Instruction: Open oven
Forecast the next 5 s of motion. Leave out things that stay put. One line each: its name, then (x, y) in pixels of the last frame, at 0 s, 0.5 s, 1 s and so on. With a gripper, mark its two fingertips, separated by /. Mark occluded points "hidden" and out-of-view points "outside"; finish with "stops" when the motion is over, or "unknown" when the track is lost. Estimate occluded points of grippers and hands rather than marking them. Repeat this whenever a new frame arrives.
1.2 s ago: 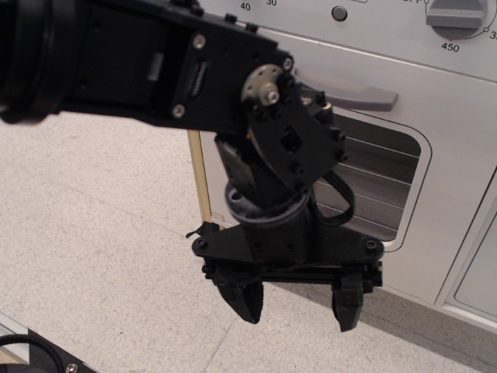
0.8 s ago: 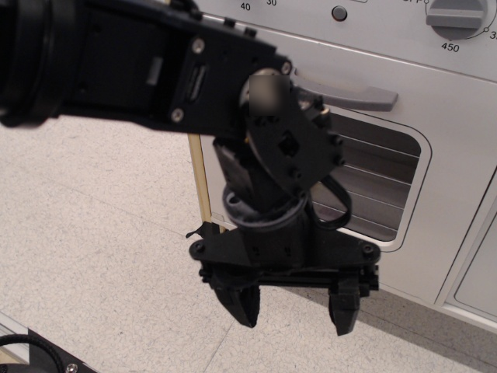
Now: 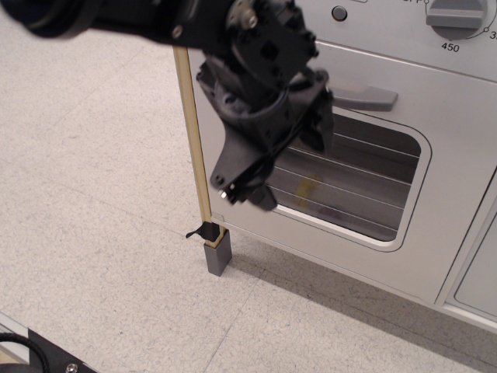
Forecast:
white oven door with window and gray handle: (329, 171) (329, 171) (329, 171) (328, 173) (324, 178) (316, 187) (308, 196) (301, 203) (299, 205) (289, 212) (249, 228)
black two-finger gripper: (271, 208)/(323, 151) (280, 156)/(314, 100) (298, 130)/(325, 78) (299, 139)/(326, 87) (300, 146)/(331, 94) (303, 150)/(343, 99) (306, 155)/(356, 104) (321, 160)/(378, 109) (356, 179)/(413, 129) (333, 213)/(403, 167) (232, 225)/(315, 197)

